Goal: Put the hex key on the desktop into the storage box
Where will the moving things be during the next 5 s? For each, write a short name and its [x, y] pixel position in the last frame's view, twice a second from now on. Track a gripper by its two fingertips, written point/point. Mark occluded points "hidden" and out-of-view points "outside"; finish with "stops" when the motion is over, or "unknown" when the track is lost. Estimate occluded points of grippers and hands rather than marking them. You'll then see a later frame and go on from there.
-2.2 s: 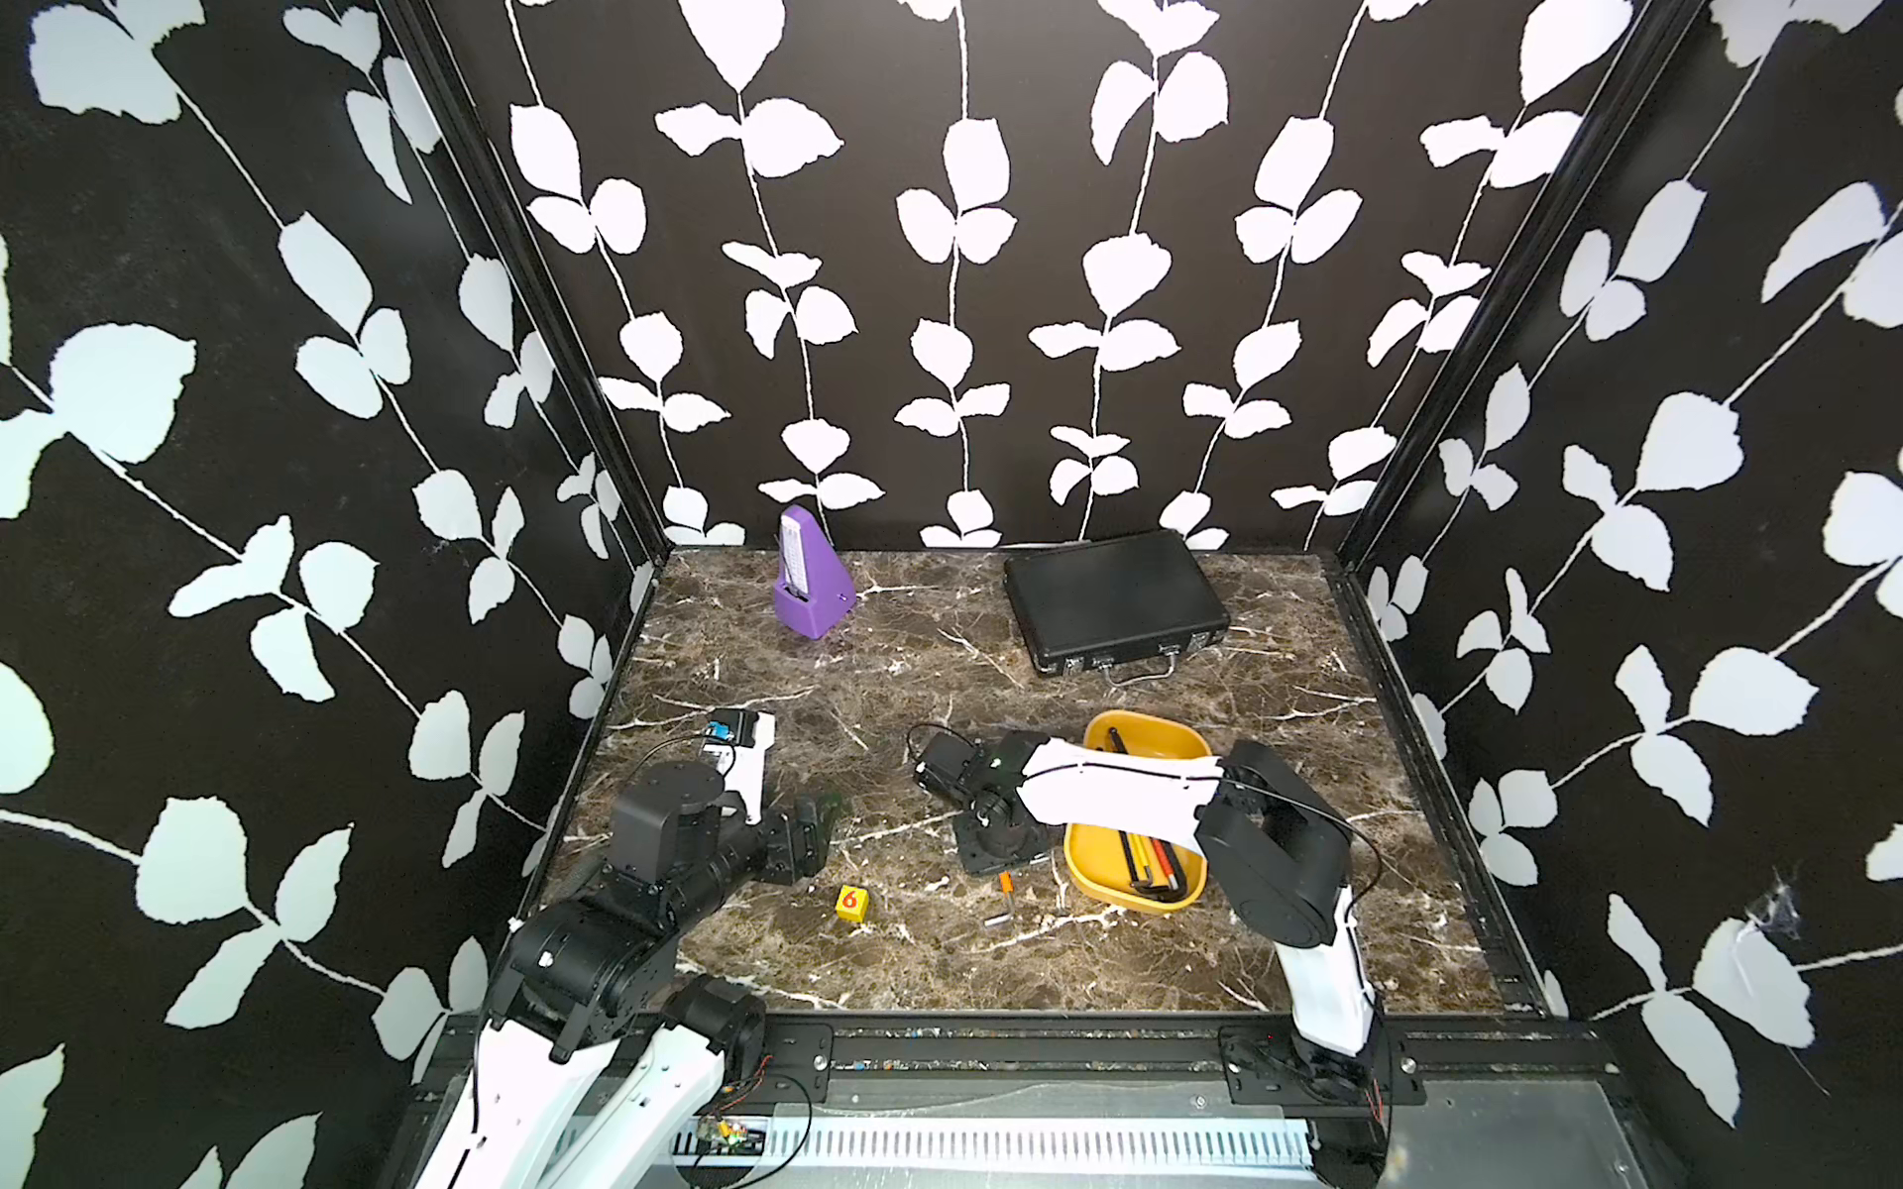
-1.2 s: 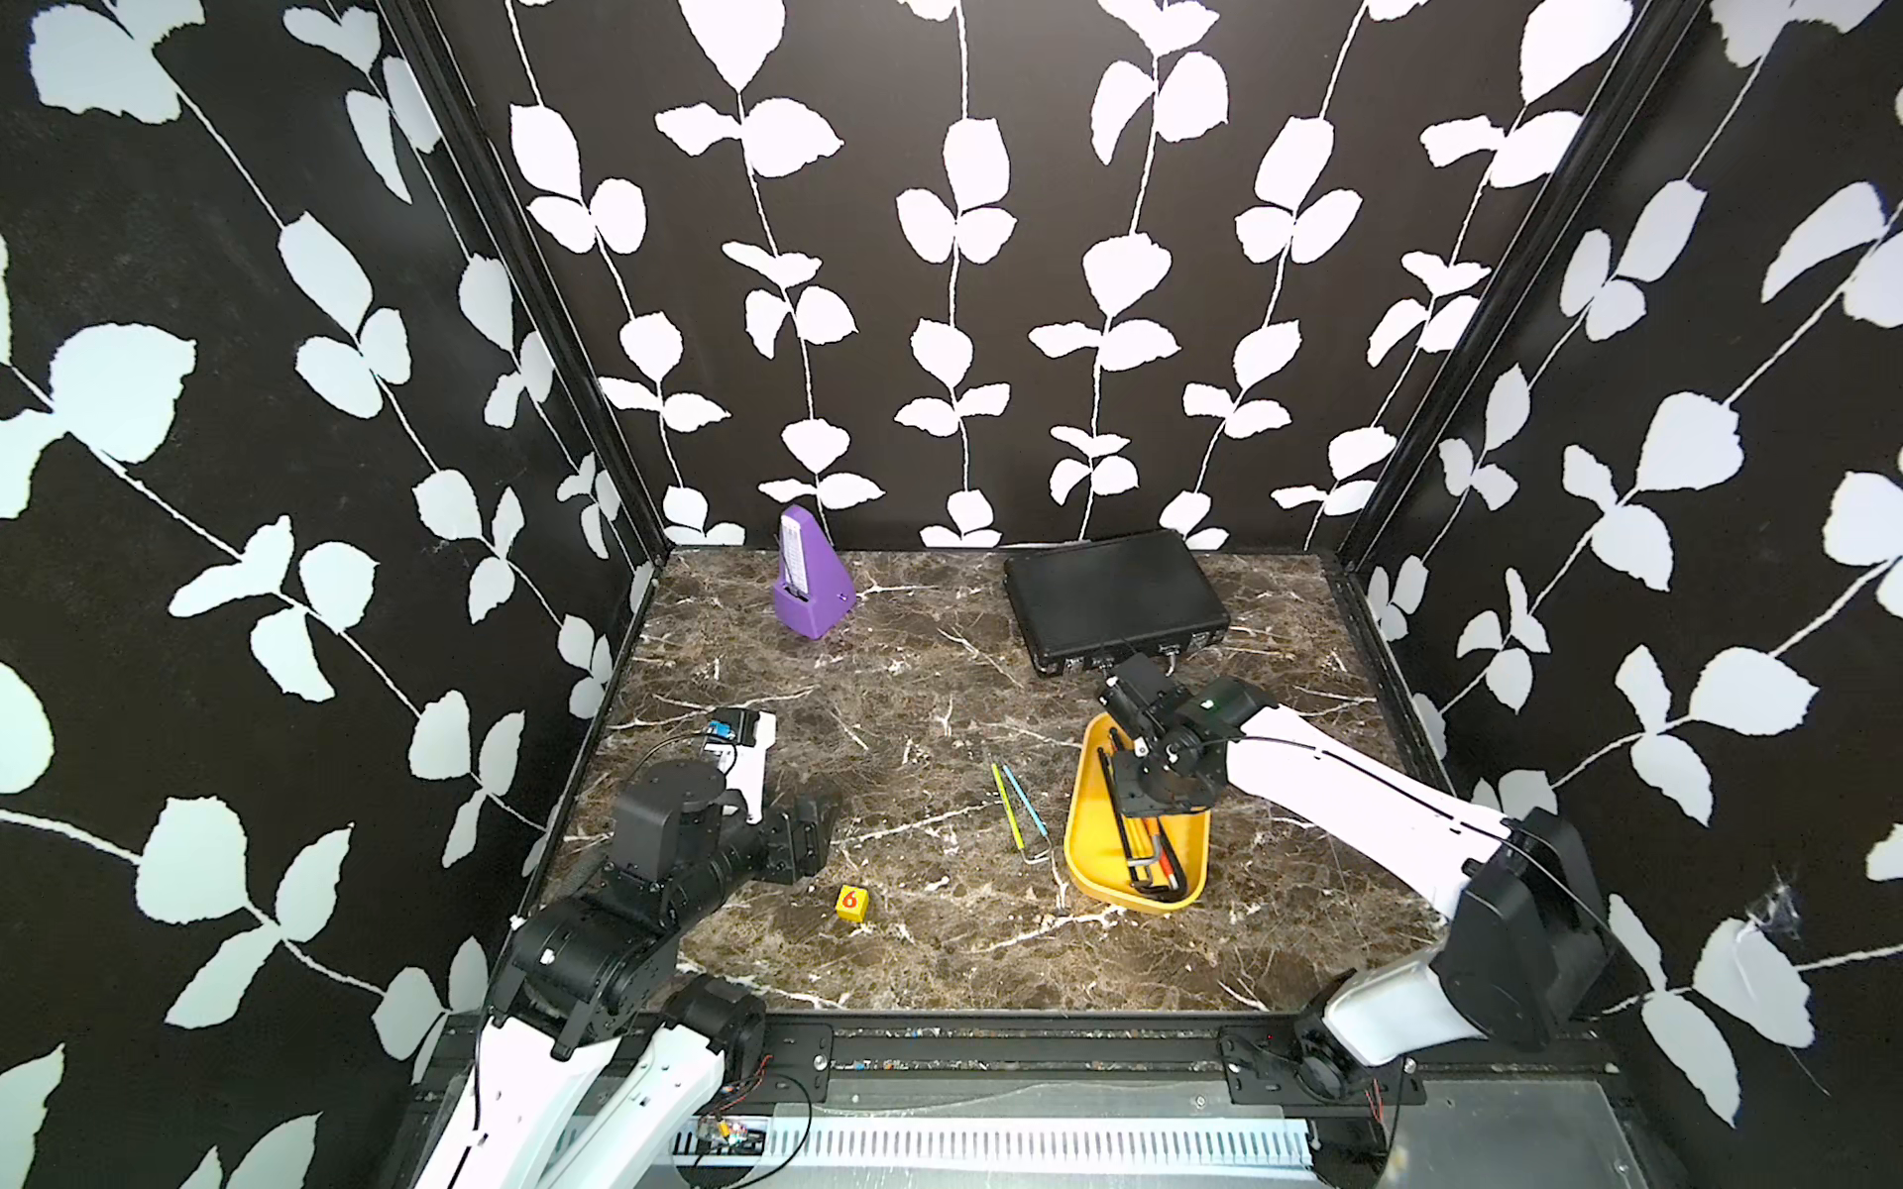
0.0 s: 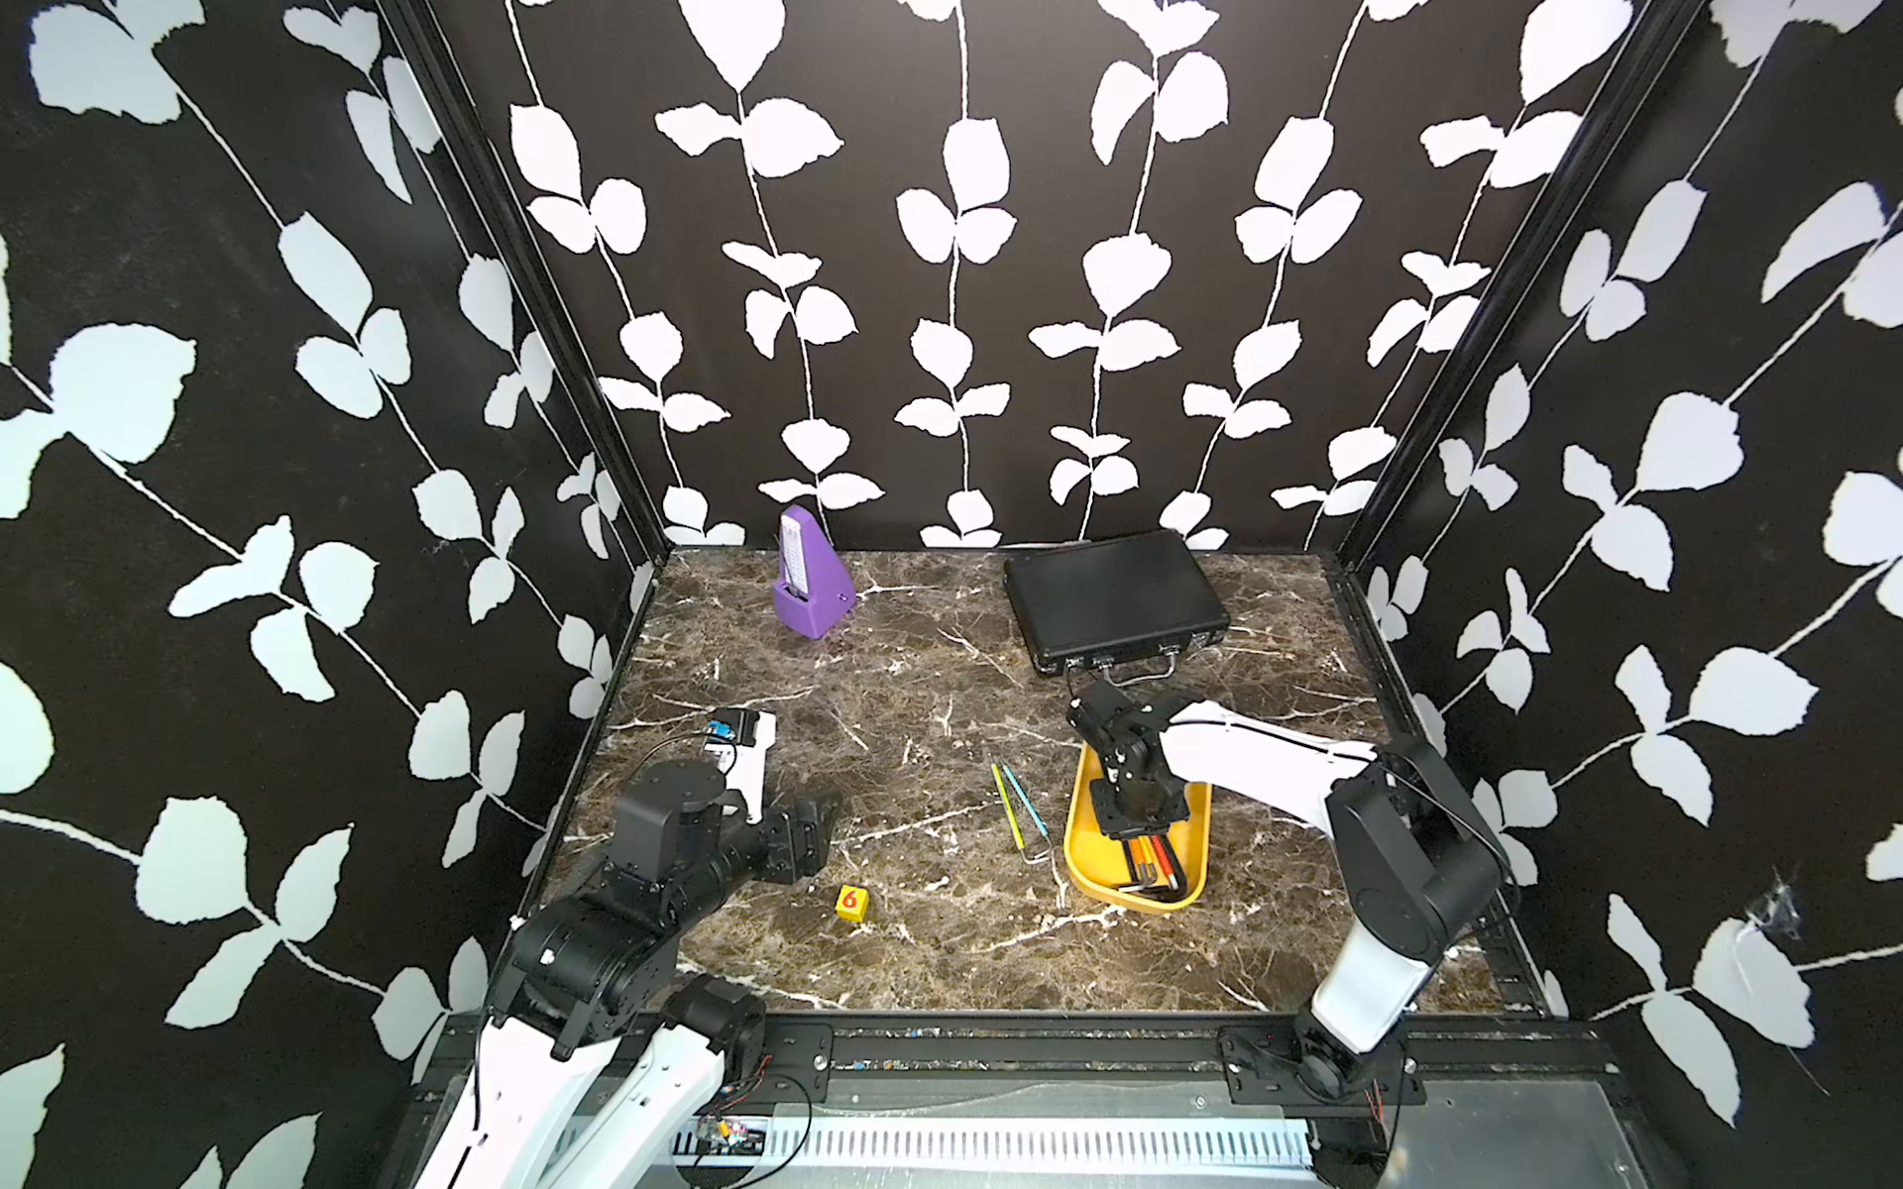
yellow hex key: [1008, 809] [1008, 809] [1008, 809] [1008, 809] [1007, 809] [1004, 809] [1005, 806] [1018, 794] [1073, 774] [1128, 827] [1117, 829]
right gripper: [1124, 829]/[1136, 826] [1107, 814]/[1130, 810] [1030, 804]/[1054, 798] [998, 824]/[1022, 818] [994, 826]/[1016, 820] [999, 823]/[1010, 820] [1002, 821]/[1011, 818] [1015, 807]/[1024, 804] [1070, 777]/[1079, 774] [1125, 820]/[1134, 817] [1114, 828]/[1126, 825]

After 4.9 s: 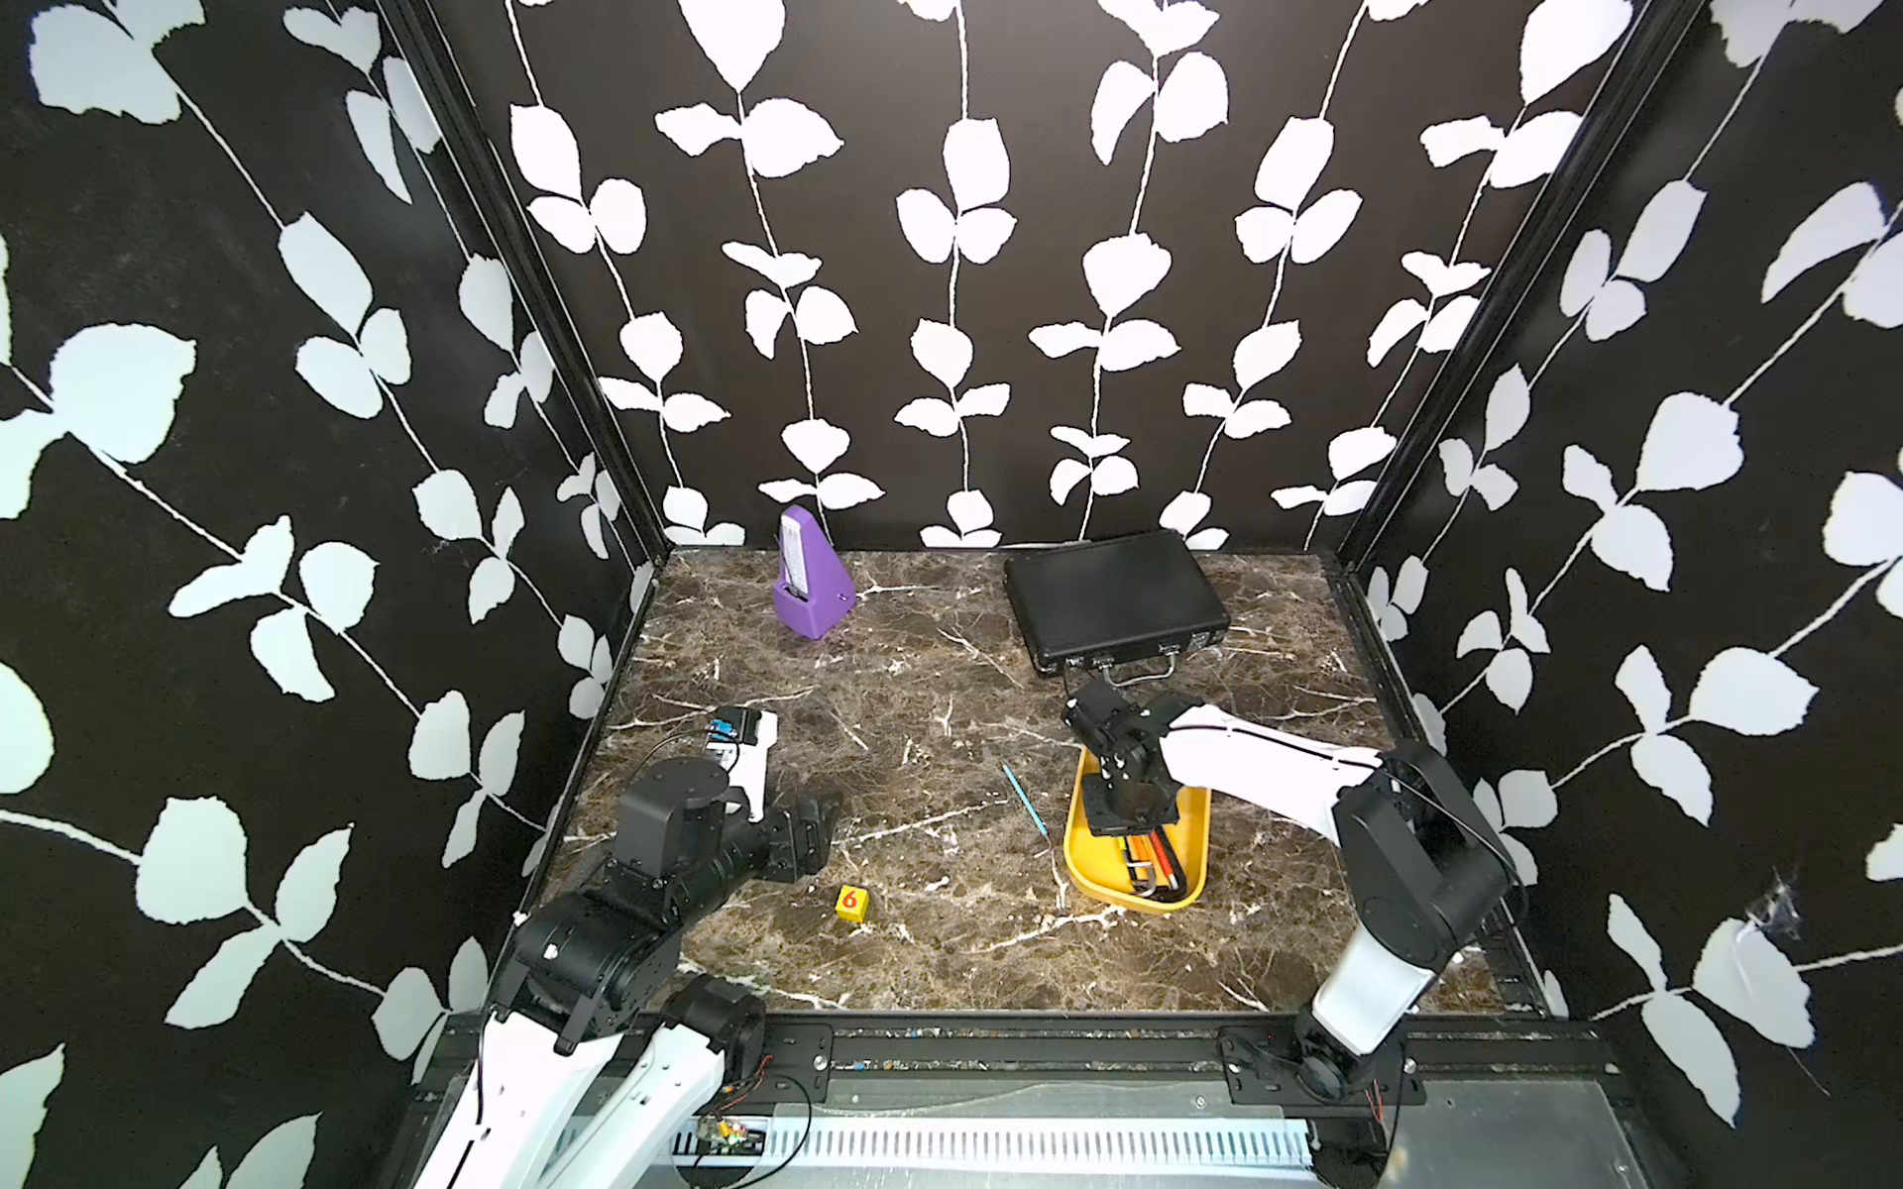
blue hex key: [1023, 800] [1023, 800] [1023, 800] [1023, 800] [1024, 800] [1026, 800] [1051, 806] [1081, 813] [1112, 820] stops
right gripper: [1115, 829]/[1124, 826] [1113, 824]/[1134, 821] [1036, 792]/[1060, 787] [1015, 799]/[1038, 793] [1016, 806]/[1037, 800] [1023, 806]/[1035, 803] [1047, 810]/[1059, 807] [1078, 815]/[1090, 812] [1109, 820]/[1121, 817] [1116, 797]/[1133, 794] [1123, 774]/[1145, 771]

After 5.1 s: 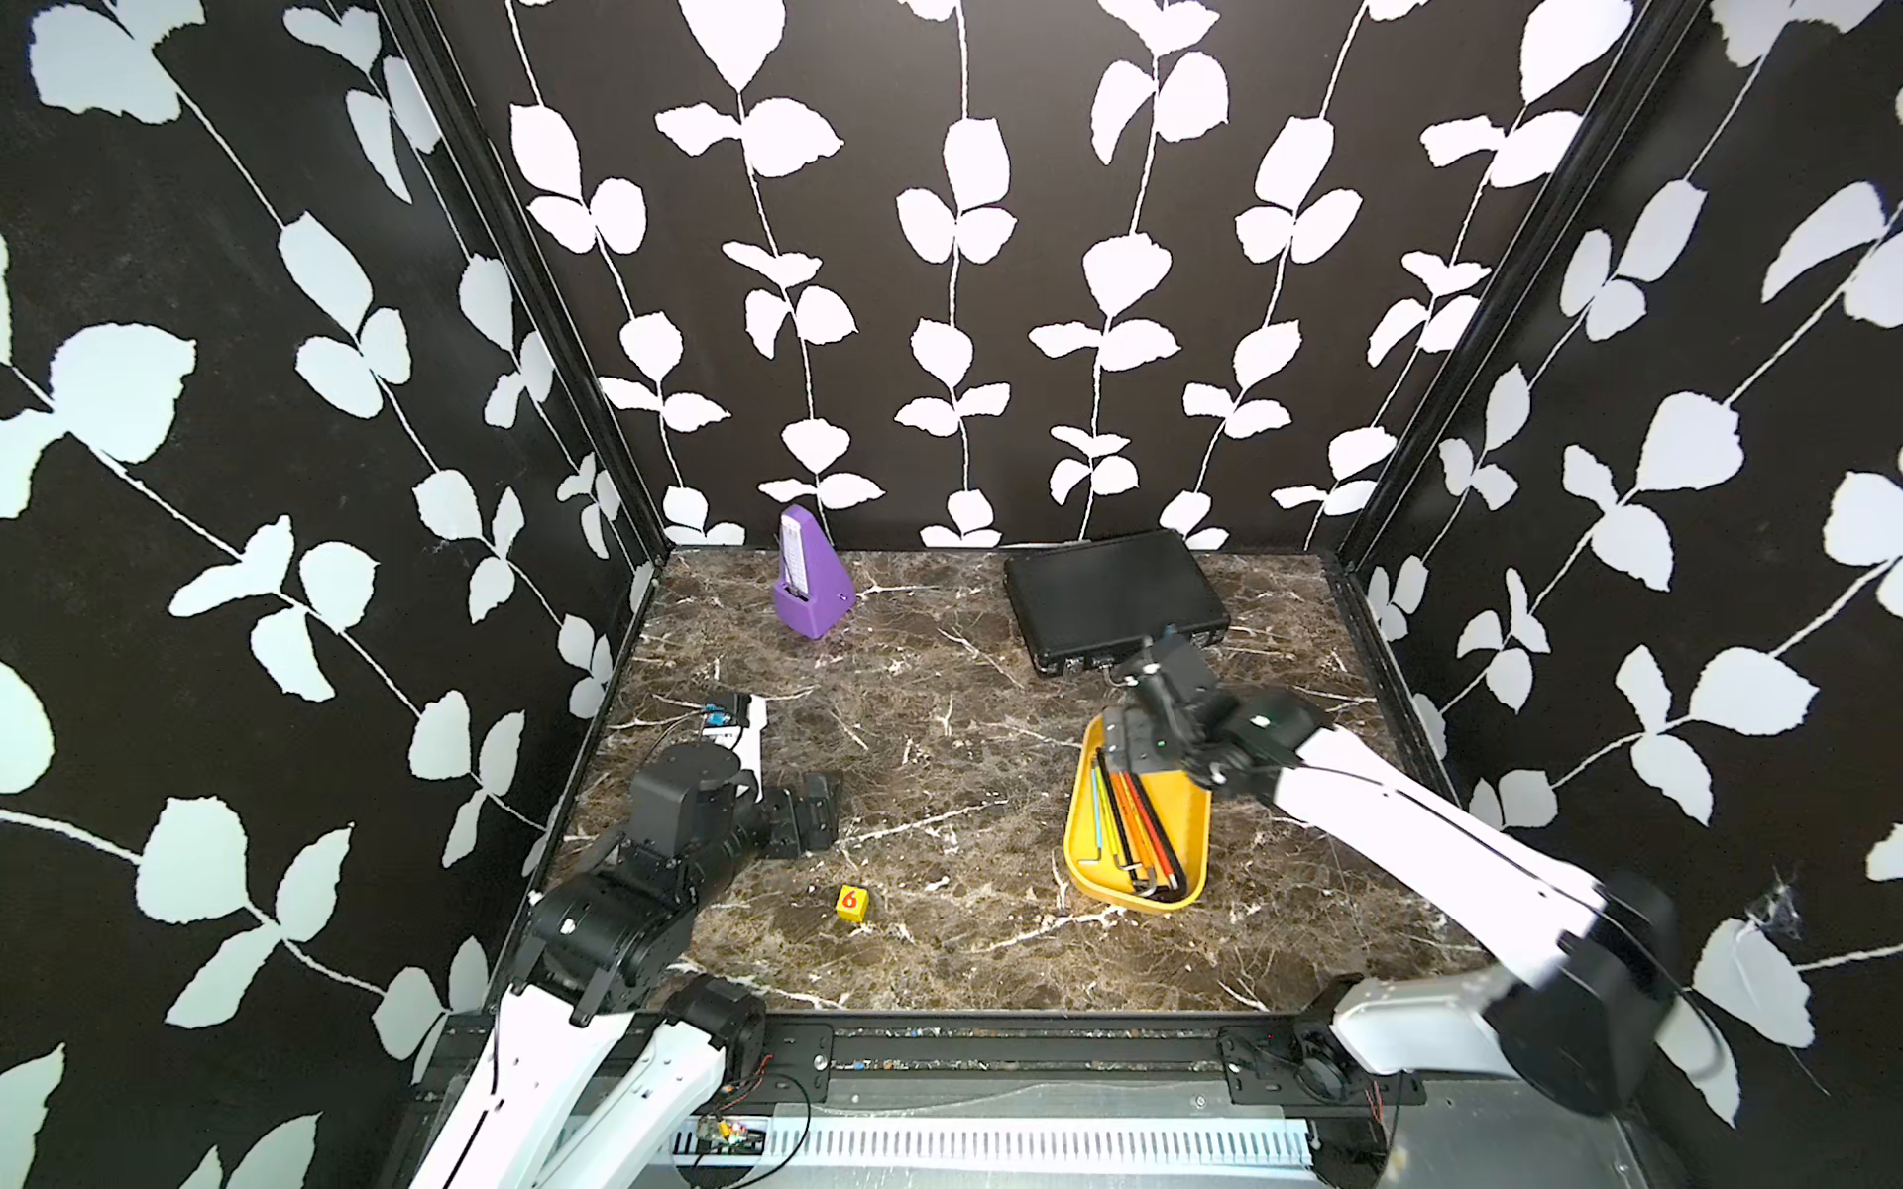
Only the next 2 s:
left gripper: [838, 829]/[842, 779] [824, 696]/[705, 713] [823, 696]/[710, 708] stops
right gripper: [1124, 770]/[1148, 767] [1231, 707]/[1341, 722] [1229, 713]/[1338, 722] stops

